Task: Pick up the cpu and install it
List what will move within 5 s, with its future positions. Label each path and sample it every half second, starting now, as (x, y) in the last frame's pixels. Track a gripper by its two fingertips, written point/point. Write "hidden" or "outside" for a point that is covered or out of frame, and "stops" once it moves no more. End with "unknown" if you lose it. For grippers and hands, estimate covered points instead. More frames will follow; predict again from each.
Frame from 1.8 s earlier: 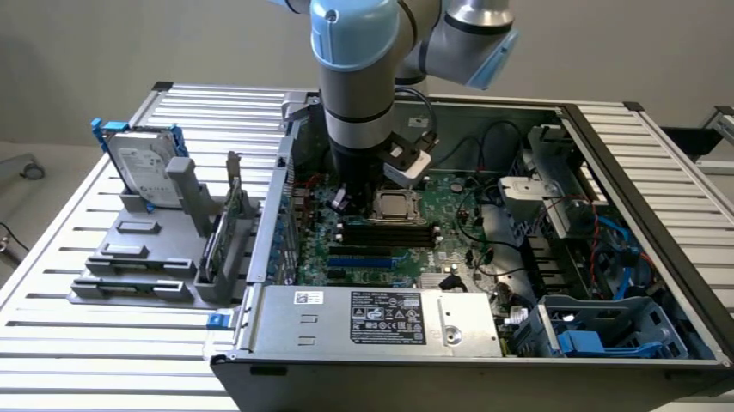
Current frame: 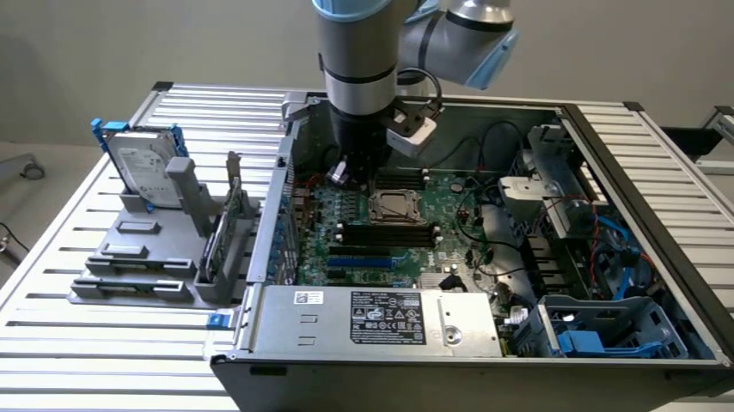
gripper: (368, 193)/(368, 193) (370, 196)/(370, 195) (371, 195)/(372, 195) (373, 197)/(373, 196) (373, 201)/(373, 201) (373, 204)/(373, 204) (373, 207)/(373, 207) (372, 211)/(372, 211) (369, 215)/(369, 214) stops

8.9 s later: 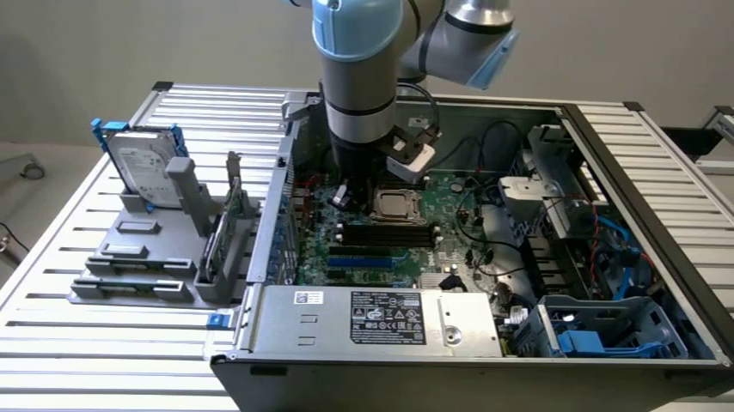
gripper: (367, 211)/(367, 211) (367, 208)/(367, 208) (368, 203)/(368, 203) (369, 198)/(370, 198) (371, 196)/(372, 196) (373, 200)/(373, 200) (374, 203)/(374, 203) (374, 207)/(374, 207) (373, 210)/(374, 210) (371, 211)/(371, 211) (368, 213)/(368, 213)

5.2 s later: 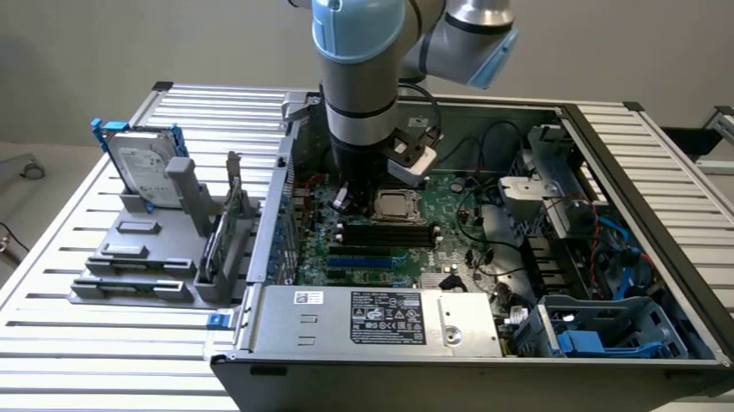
gripper: (368, 214)/(368, 214) (367, 218)/(367, 217) (367, 219)/(367, 219) (367, 218)/(367, 218) (367, 218)/(367, 218) (366, 218)/(367, 218) (366, 217)/(367, 217) (366, 216)/(367, 215) (367, 210)/(367, 210) (367, 199)/(367, 199) (368, 196)/(368, 196)

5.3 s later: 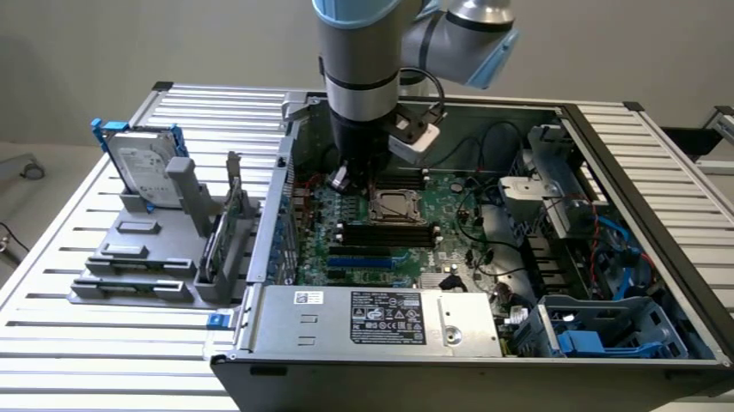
gripper: (368, 197)/(368, 197) (376, 200)/(376, 200) (377, 205)/(377, 204) (376, 208)/(377, 208) (374, 211)/(374, 211) (371, 212)/(372, 212) (369, 214)/(369, 214) stops

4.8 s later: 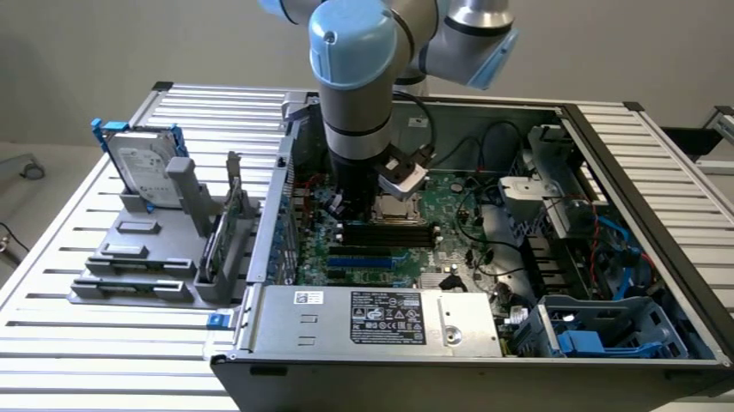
gripper: (365, 218)/(366, 217) (365, 217)/(365, 216) (365, 213)/(365, 213) (364, 202)/(364, 202) (362, 195)/(362, 194) (360, 191)/(360, 191) (358, 189)/(358, 189) (357, 187)/(357, 187) stops

